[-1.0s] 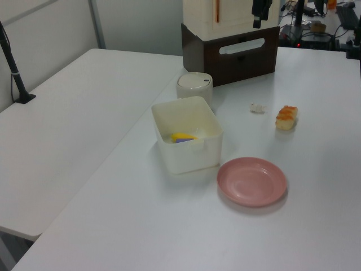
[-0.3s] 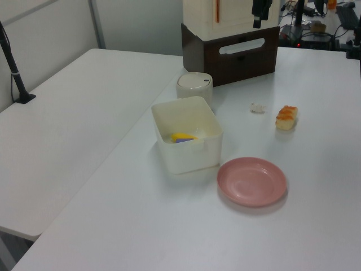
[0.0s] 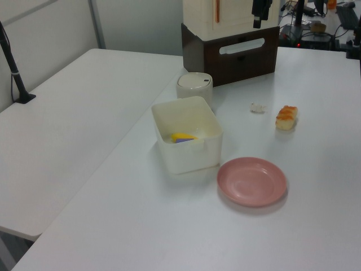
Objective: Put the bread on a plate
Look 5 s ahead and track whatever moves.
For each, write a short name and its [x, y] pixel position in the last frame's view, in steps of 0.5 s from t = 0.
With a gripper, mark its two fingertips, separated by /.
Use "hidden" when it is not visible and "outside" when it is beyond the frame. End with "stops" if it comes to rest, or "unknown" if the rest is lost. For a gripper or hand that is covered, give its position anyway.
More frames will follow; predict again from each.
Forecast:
toasted bread roll: [287, 117] [287, 117] [287, 117] [287, 117] [287, 117] [287, 117] [287, 117] [286, 117] [286, 118] [269, 106] [257, 95]
gripper: [264, 20]/[257, 28] [263, 23]/[256, 31] [262, 25]/[255, 33] [264, 34]/[264, 46] [281, 48]/[296, 59] [274, 84]/[292, 94] [275, 100]/[293, 109] [281, 108]/[299, 116] [283, 112]/[292, 116] [272, 106]/[276, 108] [258, 87]/[259, 89]

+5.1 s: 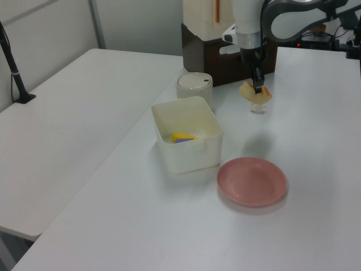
toasted bread roll: [256, 93] [264, 117] [250, 153] [246, 168] [241, 173] stops
gripper: [257, 89]/[258, 91] [269, 113]/[269, 117] [252, 149]/[251, 153] [250, 167]/[249, 172] [254, 160]/[252, 177] [253, 122]/[253, 140] [254, 70]/[254, 82] [253, 38]/[246, 48] [255, 24]/[246, 32] [255, 26]/[246, 34] [262, 22]/[252, 30]

